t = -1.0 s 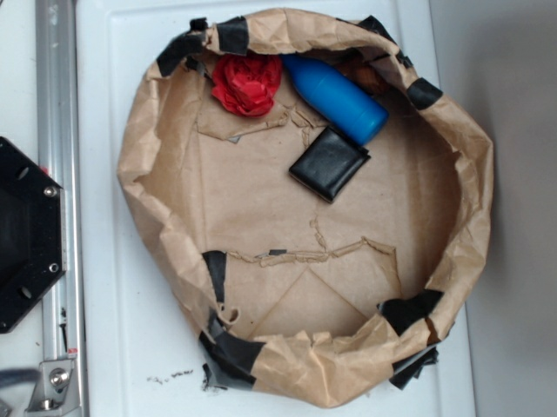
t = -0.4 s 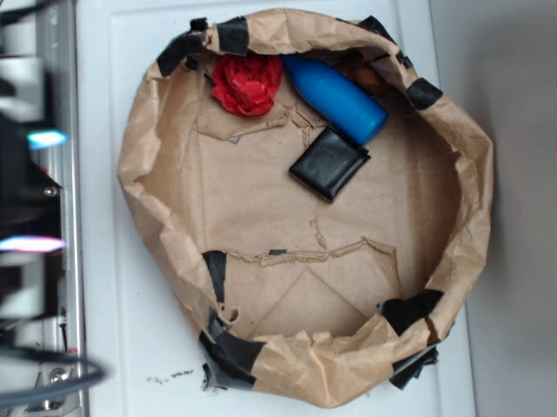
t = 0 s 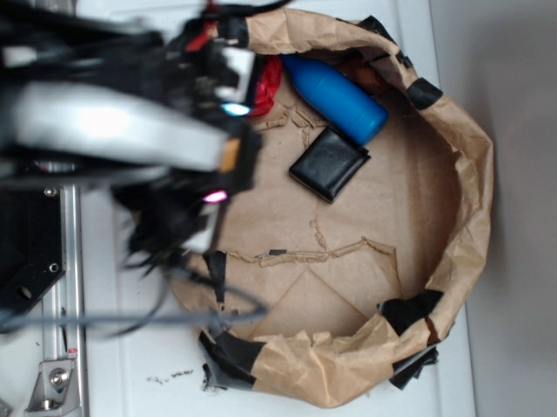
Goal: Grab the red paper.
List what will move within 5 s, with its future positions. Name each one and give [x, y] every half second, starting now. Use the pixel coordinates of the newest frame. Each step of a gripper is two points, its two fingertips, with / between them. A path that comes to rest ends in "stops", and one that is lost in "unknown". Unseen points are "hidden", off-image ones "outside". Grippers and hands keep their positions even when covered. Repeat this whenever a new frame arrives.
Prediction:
blue plastic bottle: [335, 97] [335, 97] [335, 97] [335, 97] [335, 97] [335, 97] [343, 100] [356, 106] [349, 109] stops
robot's right gripper: [243, 115]/[213, 220] [294, 92]/[261, 174] [291, 76]/[251, 151] [290, 79]/[250, 153] [287, 98]/[244, 170] [287, 137]/[239, 203] [293, 108]/[249, 168] [286, 69]/[247, 129] [270, 80]/[226, 143] [262, 54]/[220, 120] [265, 43]/[226, 109]

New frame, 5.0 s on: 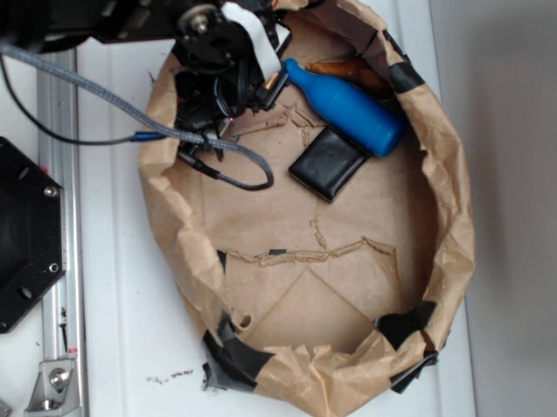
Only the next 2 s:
robot's right gripper: [265, 43]/[226, 109] [262, 30]/[224, 95] [252, 36]/[224, 85] [246, 45]/[227, 80] [247, 66]/[231, 98]

